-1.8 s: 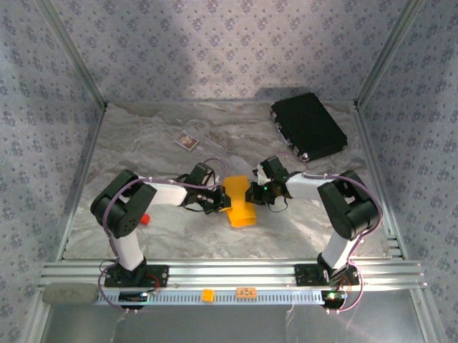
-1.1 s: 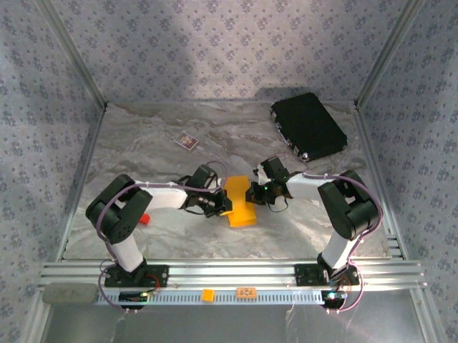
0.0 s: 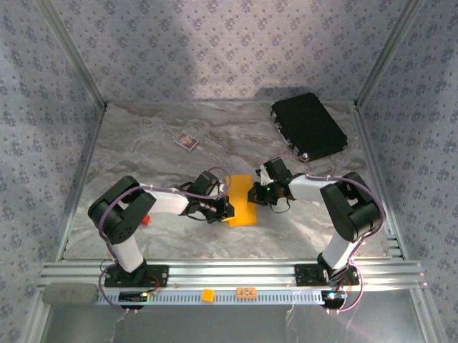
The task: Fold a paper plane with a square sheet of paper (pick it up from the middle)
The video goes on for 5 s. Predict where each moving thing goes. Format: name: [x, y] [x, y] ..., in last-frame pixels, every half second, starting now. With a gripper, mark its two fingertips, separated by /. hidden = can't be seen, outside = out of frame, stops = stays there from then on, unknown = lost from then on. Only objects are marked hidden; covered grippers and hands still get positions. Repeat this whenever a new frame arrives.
robot's left gripper: [235, 217]/[235, 217] [230, 222]/[230, 222] [234, 213]/[234, 213] [234, 222]/[234, 222] [229, 223]/[229, 223] [224, 183]/[224, 183] [234, 181]/[234, 181] stops
robot's right gripper: [249, 200]/[249, 200] [249, 200]/[250, 201] [249, 200]/[250, 200] [250, 200]/[250, 201] [249, 200]/[249, 200] [254, 193]/[259, 194] [258, 210]/[263, 212] [255, 219]/[261, 222] [253, 220]/[259, 223] [248, 212]/[254, 215] [246, 204]/[252, 207]

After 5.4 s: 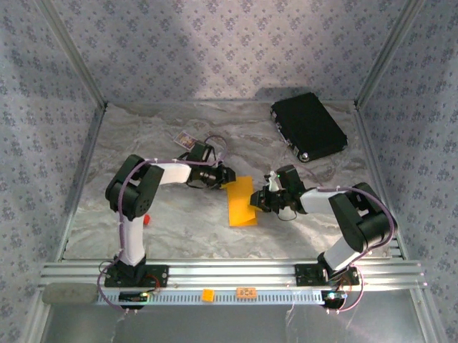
robot's left gripper: [232, 184]/[236, 181] [227, 167]/[241, 164] [192, 173]/[213, 174] [196, 185]/[214, 185] [235, 203]/[253, 216] [242, 207]/[257, 226] [243, 208]/[250, 217] [247, 213]/[247, 213] [243, 207]/[255, 223] [241, 206]/[251, 220] [244, 210]/[247, 213]
robot's right gripper: [248, 203]/[250, 204] [247, 199]/[248, 200] [245, 196]/[247, 197] [247, 197]/[248, 198] [247, 197]/[248, 198] [247, 196]/[248, 197] stops

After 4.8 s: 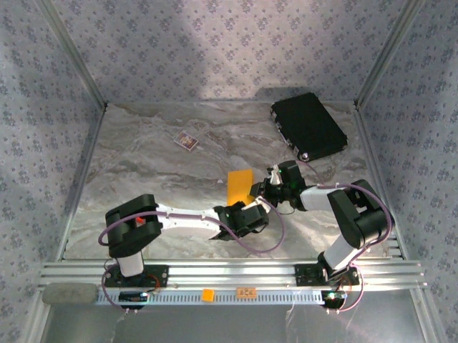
robot's left gripper: [243, 208]/[249, 215] [245, 210]/[245, 210] [238, 205]/[238, 205] [238, 204]/[239, 205] [237, 202]/[238, 203] [237, 203]/[239, 204] [237, 201]/[238, 201] [238, 201]/[238, 201] [238, 202]/[238, 202] [239, 202]/[239, 202] [243, 204]/[243, 204]
robot's right gripper: [248, 193]/[249, 195] [249, 193]/[251, 195] [258, 192]/[260, 193] [243, 203]/[243, 204] [242, 201]/[242, 202] [242, 201]/[243, 202] [242, 201]/[243, 201] [243, 200]/[243, 201] [245, 203]/[245, 204] [251, 212]/[251, 213] [255, 208]/[257, 209]

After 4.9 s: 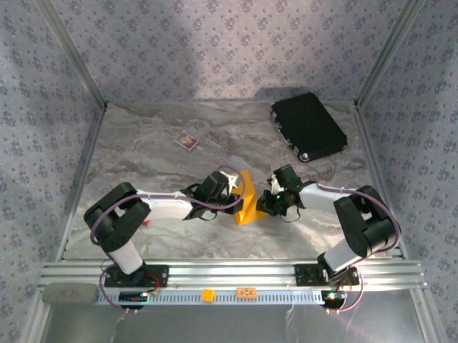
robot's left gripper: [242, 204]/[242, 204] [242, 203]/[243, 203] [241, 202]/[244, 202] [240, 201]/[243, 201] [241, 201]/[241, 201] [237, 201]/[237, 201] stops
robot's right gripper: [257, 209]/[258, 210] [247, 205]/[249, 205] [247, 205]/[248, 206] [246, 204]/[248, 205] [246, 204]/[248, 205] [253, 209]/[254, 209] stops

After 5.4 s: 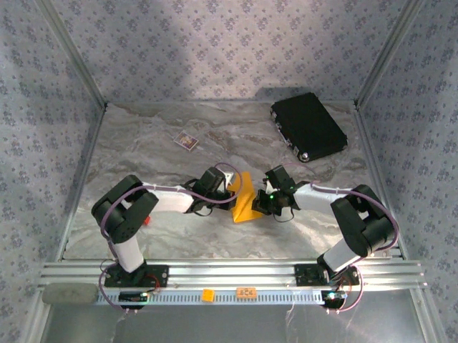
robot's right gripper: [253, 209]/[254, 209] [251, 203]/[253, 204] [243, 199]/[244, 199] [241, 200]/[241, 201] [243, 206]/[243, 206] [243, 199]/[243, 200] [247, 200]/[247, 201] [251, 196]/[251, 196] [253, 189]/[253, 190] [252, 193]/[252, 194] [245, 195]/[245, 196]

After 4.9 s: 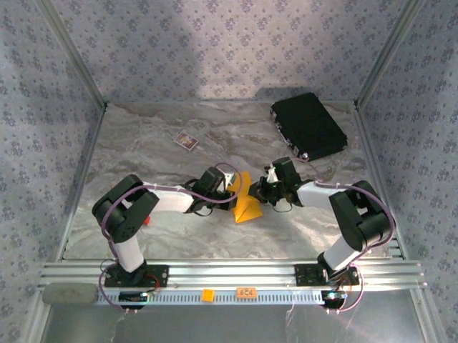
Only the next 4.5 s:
robot's left gripper: [236, 202]/[236, 202] [236, 202]/[236, 202] [230, 196]/[237, 196] [244, 207]/[245, 206] [247, 211]/[247, 211] [246, 214]/[247, 214] [245, 217]/[245, 217] [241, 220]/[241, 220] [238, 218]/[238, 218] [242, 219]/[242, 219]
robot's right gripper: [247, 194]/[248, 194] [245, 204]/[245, 204] stops

